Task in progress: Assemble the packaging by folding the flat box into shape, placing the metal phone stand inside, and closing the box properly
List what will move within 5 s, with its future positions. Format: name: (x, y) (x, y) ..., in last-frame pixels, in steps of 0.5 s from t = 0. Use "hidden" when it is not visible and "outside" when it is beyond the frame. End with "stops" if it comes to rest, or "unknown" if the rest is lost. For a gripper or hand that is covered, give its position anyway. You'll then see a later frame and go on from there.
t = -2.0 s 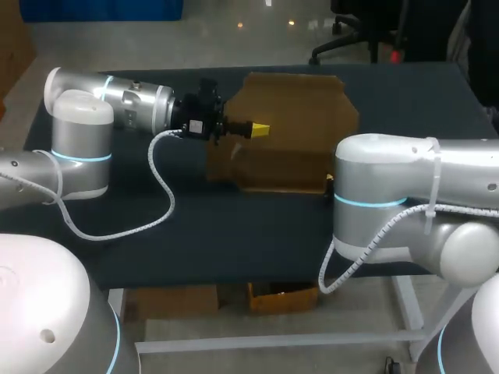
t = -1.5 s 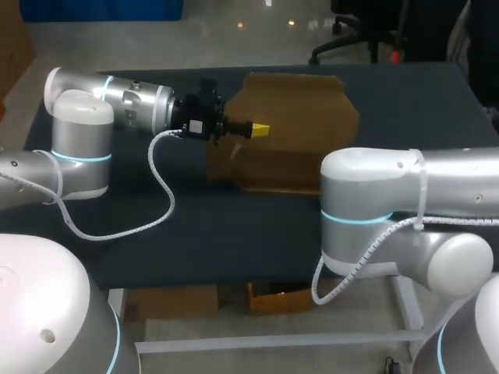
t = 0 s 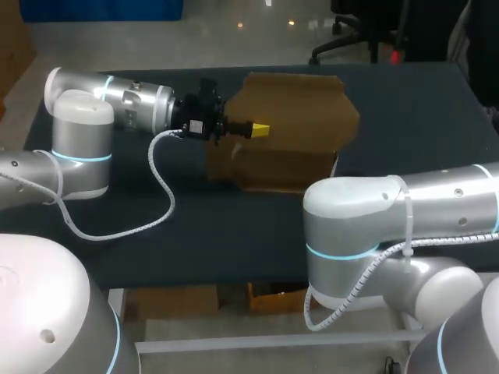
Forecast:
robot's right gripper: (330, 192) (337, 202) (345, 200) (348, 196) (355, 195) (363, 196) (360, 194) (351, 185) (348, 179) (342, 175) (336, 173)

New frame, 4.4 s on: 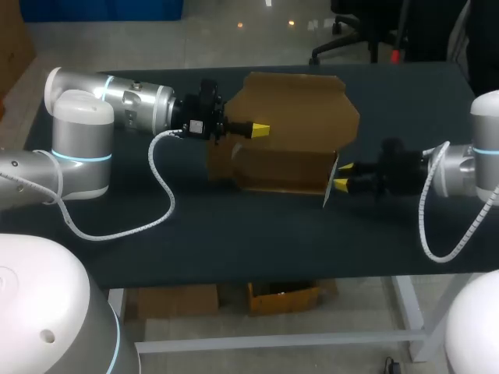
robot's right gripper: (343, 176) (336, 174) (336, 173) stops

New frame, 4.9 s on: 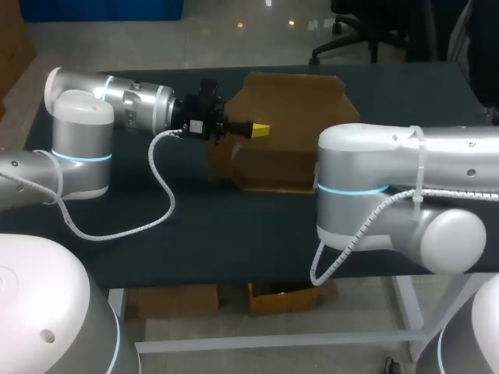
brown cardboard box: (285, 136) (285, 136) (285, 136) (285, 136) (285, 136) (284, 134) (284, 132) (293, 150) (304, 142) (309, 132) (315, 121)
robot's left gripper: (263, 127) (263, 127) (263, 127) (263, 127) (263, 127) (262, 127) (262, 127) (253, 125) (236, 128) (220, 127) (203, 126)
robot's right gripper: (332, 172) (333, 172) (334, 173) (333, 169) (331, 167) (330, 168) (326, 170) (334, 167) (342, 162) (345, 156) (346, 149)

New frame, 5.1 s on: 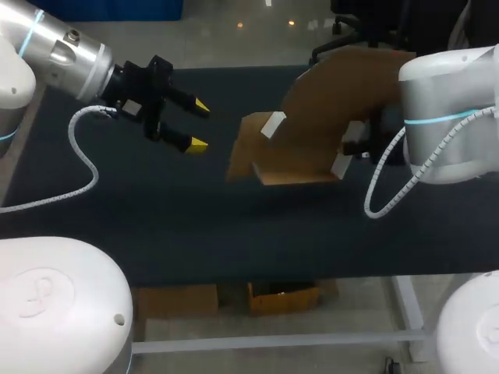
brown cardboard box: (316, 119) (321, 111) (321, 104) (312, 110) (303, 115) (292, 130) (292, 139) (290, 146) (290, 150) (287, 155) (285, 159)
robot's left gripper: (201, 127) (198, 123) (196, 118) (190, 123) (187, 123) (186, 122) (184, 124) stops
robot's right gripper: (347, 148) (348, 146) (352, 146) (355, 155) (357, 159) (353, 162) (354, 174) (352, 179) (351, 183) (347, 186) (345, 189)

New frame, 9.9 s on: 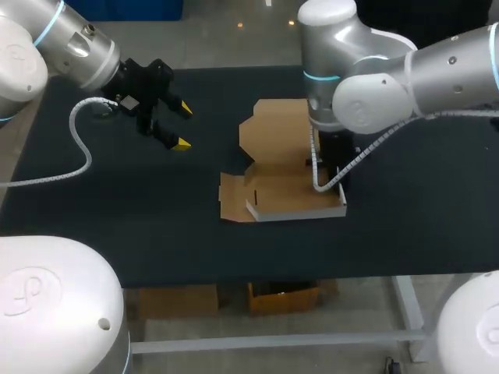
robot's left gripper: (185, 127) (185, 127) (185, 127) (185, 127) (185, 127) (185, 127) (185, 127) (185, 127) (185, 127) (187, 143) (196, 159)

